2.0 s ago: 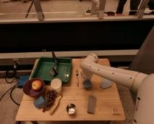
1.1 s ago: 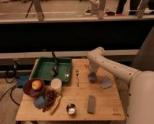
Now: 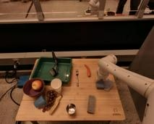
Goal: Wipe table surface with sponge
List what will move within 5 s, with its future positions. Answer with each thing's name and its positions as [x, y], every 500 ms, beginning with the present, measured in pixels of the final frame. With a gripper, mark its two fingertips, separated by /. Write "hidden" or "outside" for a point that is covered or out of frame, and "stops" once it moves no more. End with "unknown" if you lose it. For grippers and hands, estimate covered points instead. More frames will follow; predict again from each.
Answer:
dark blue sponge: [100, 84] [97, 88] [91, 90] [88, 87] [87, 82] [90, 78] [98, 76] [99, 81] [100, 87] [92, 91] [87, 88]
robot's right gripper: [99, 82]/[98, 82] [96, 86]/[95, 86] [90, 87]/[89, 87] [86, 84]/[85, 85] [84, 80]/[83, 81] [89, 75]/[88, 75] [96, 75]/[95, 75] [99, 78]/[98, 78] [98, 84]/[98, 84] [91, 88]/[90, 89] [85, 86]/[84, 86]

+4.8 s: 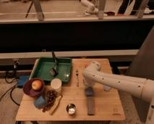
dark blue sponge: [89, 91] [84, 84] [85, 78] [92, 76] [96, 80] [99, 84] [95, 88] [90, 89] [86, 85] [87, 82] [92, 82]
red chili pepper: [88, 71] hidden [88, 71] hidden hidden hidden hidden hidden [100, 78] [100, 78] [102, 78]
robot's right gripper: [88, 88]/[87, 89] [83, 82]/[82, 82] [83, 76]/[82, 77] [90, 75]/[90, 75] [97, 76]/[96, 76] [98, 82]/[98, 82] [95, 86]/[95, 87] [88, 87]/[88, 87] [84, 82]/[83, 83] [85, 79]/[84, 80] [91, 78]/[90, 79]

